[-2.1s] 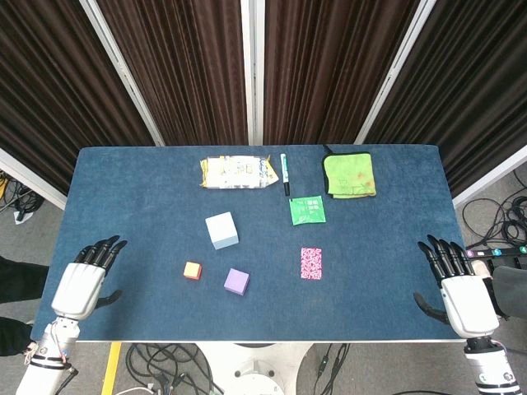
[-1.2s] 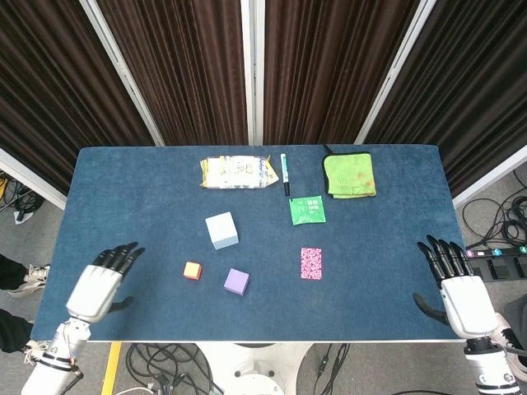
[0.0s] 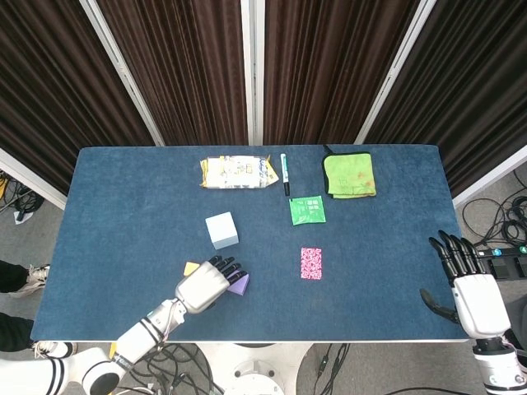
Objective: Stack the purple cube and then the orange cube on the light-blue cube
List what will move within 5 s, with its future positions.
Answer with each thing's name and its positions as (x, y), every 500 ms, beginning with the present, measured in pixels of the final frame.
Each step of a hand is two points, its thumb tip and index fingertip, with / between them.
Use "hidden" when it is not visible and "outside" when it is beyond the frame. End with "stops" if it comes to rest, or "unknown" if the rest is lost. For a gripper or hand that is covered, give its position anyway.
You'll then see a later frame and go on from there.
purple cube: (236, 281) (236, 281) (237, 283) (232, 275) (223, 261) (221, 225) (216, 216) (218, 221) stops
left hand: (217, 302)/(247, 272) (224, 294)/(249, 270) (228, 292)/(253, 271) (226, 285)/(247, 261) (219, 274)/(236, 246) (223, 239)/(232, 207) (221, 228)/(226, 197) (224, 233)/(228, 202) (224, 234)/(227, 204) (221, 236)/(225, 200) (217, 240)/(221, 193)

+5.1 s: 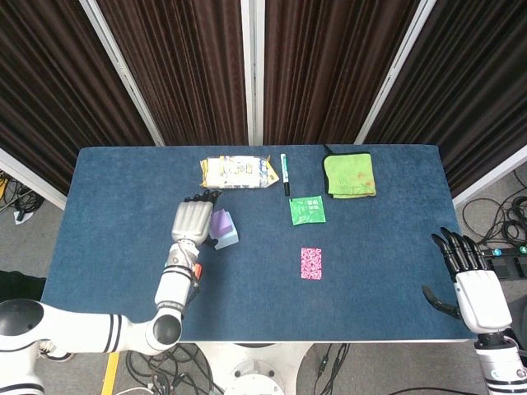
orange cube: (193, 271) (193, 271) (193, 271) (193, 271) (193, 271) (192, 271) (187, 268) (172, 244) (181, 216) (211, 218) (221, 219)
left hand: (217, 241)/(221, 192) (163, 251)/(164, 207) (166, 273)/(177, 237) (172, 292)/(189, 258) (180, 287)/(196, 255) (185, 283)/(199, 255) (184, 277)/(194, 254) (172, 254)/(178, 232) (180, 227)/(187, 203) (210, 227)/(218, 204) (221, 227)/(227, 206)

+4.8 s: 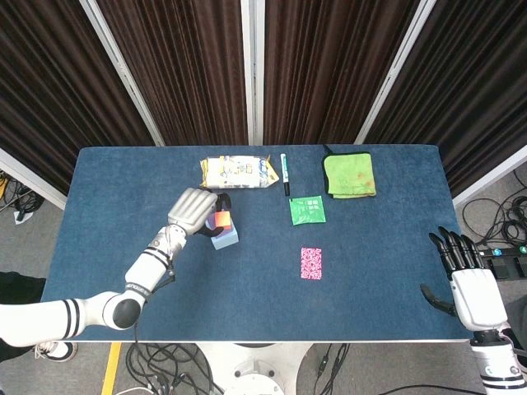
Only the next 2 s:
left hand: (222, 229)/(230, 207) (219, 225)/(224, 204) (219, 225)/(223, 204) (215, 233)/(222, 193) (184, 235)/(195, 189)

